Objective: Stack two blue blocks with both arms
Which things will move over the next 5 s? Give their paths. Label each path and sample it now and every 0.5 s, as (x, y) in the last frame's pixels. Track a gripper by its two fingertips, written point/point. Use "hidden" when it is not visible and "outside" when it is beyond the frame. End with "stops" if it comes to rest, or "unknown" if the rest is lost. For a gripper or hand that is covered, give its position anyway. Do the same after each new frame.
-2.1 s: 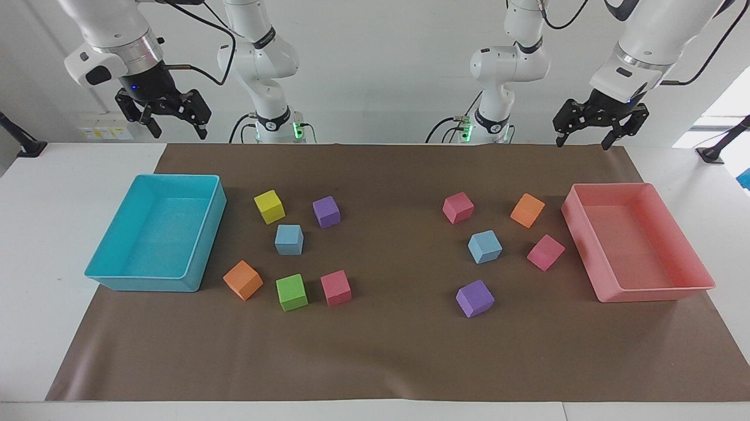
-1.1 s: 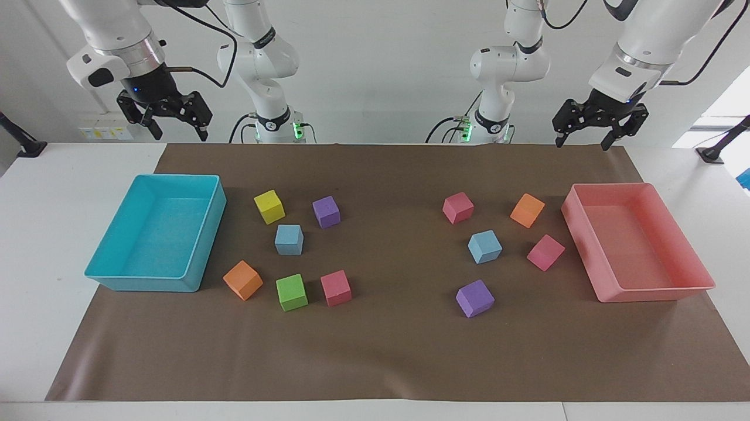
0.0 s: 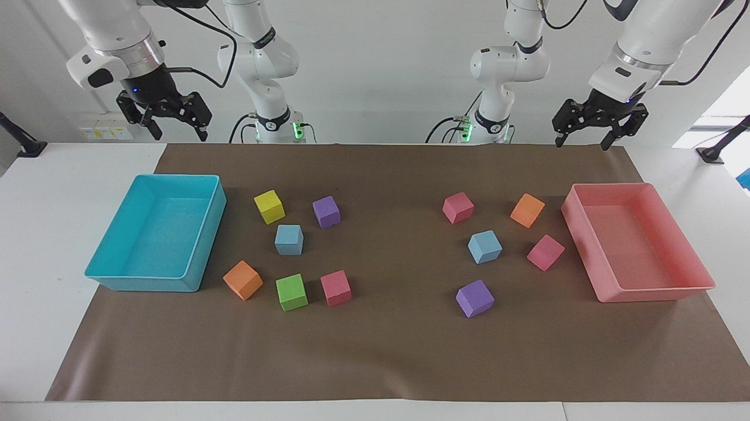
robot's right gripper: (160, 136)/(202, 138) (160, 136)/(202, 138) (160, 136)/(202, 138) (160, 136)/(202, 138) (171, 146)/(212, 147) (218, 192)/(257, 192) (258, 223)/(293, 224) (262, 230)/(295, 232) (273, 234)/(304, 236) (276, 237)/(306, 238) (282, 239)/(302, 239)

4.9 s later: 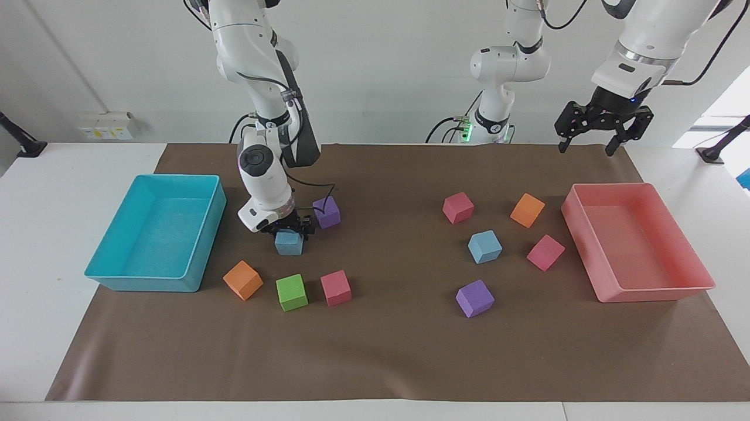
light blue block: (289, 240) (288, 242) (290, 229) (308, 222) (329, 220) (377, 229) (386, 230) (389, 230) (386, 236) (389, 240) (392, 240)
robot's right gripper: (279, 238)/(305, 239) (282, 239)/(301, 239) (278, 224)/(296, 224) (301, 219)/(320, 219) (346, 217)/(365, 218) (372, 227)/(390, 227) (377, 228)/(395, 227) (377, 229)/(395, 228) (375, 234)/(392, 233) (378, 241)/(396, 241) (383, 239)/(399, 238)

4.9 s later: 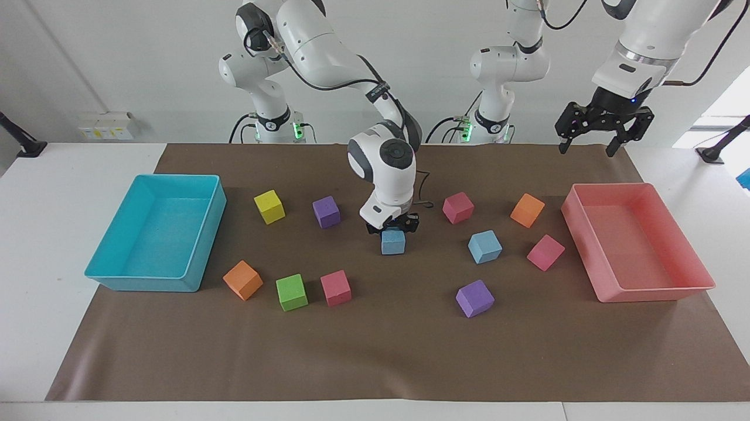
robot's left gripper: (566, 151)/(610, 153) (566, 151)/(610, 153) (566, 151)/(610, 153) (566, 151)/(610, 153) (566, 151)/(610, 153) (563, 157)/(607, 159) (535, 203)/(575, 206) (493, 240)/(528, 240) (482, 256)/(514, 254) (471, 252)/(501, 249) (478, 252)/(496, 251)
robot's right gripper: (382, 239)/(399, 238) (381, 238)/(398, 238) (377, 236)/(408, 235) (371, 231)/(405, 229) (339, 225)/(375, 226) (332, 233)/(367, 225) (338, 234)/(359, 227) (343, 240)/(343, 239) (351, 250)/(351, 249) (363, 250)/(363, 250) (361, 249)/(362, 249)

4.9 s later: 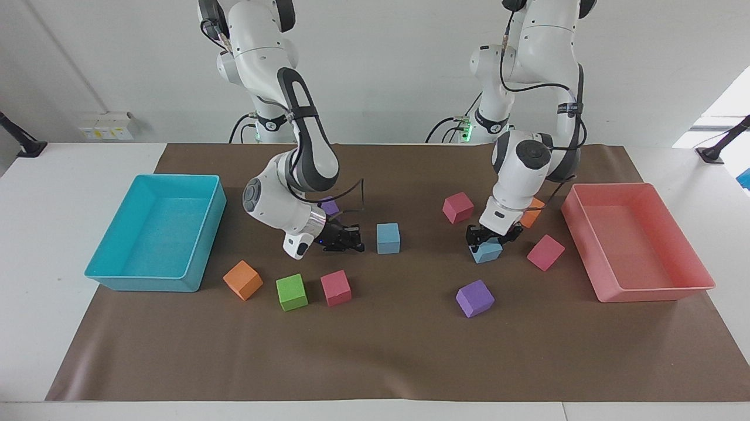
light blue block: (485, 247) (497, 246) (489, 241) (453, 231) (423, 223) (393, 220) (391, 224) stops
robot's left gripper: (475, 252)/(497, 250) (489, 256)/(508, 254) (492, 246)/(513, 245) (436, 230)/(457, 231) (400, 219)/(420, 220) (381, 222)/(400, 224) (381, 226)/(401, 227) (381, 229)/(400, 231) (380, 232)/(399, 233) (378, 233)/(403, 233) (380, 233)/(414, 233)

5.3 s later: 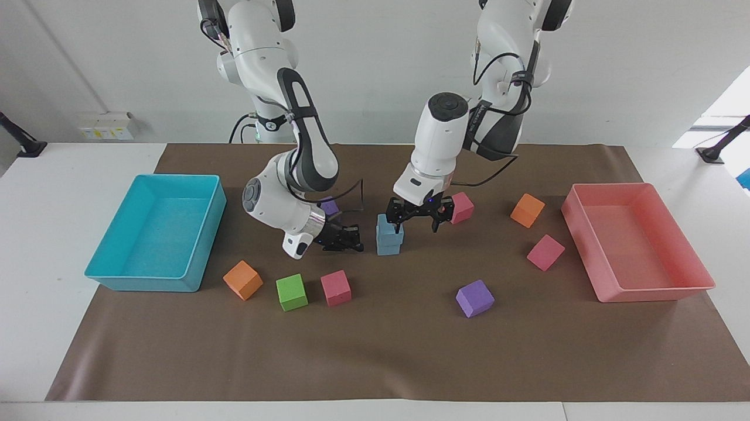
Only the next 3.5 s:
robot's left gripper: (397, 233)/(432, 231) (458, 211)/(494, 209) (501, 196)/(540, 195) (512, 190)/(551, 188) (543, 180)/(584, 177) (551, 175)/(595, 175) stops
robot's right gripper: (361, 249)/(361, 249) (340, 248)/(350, 243) (277, 233)/(309, 219) (222, 214)/(258, 203) (180, 177)/(218, 175) (158, 133)/(200, 134) stops

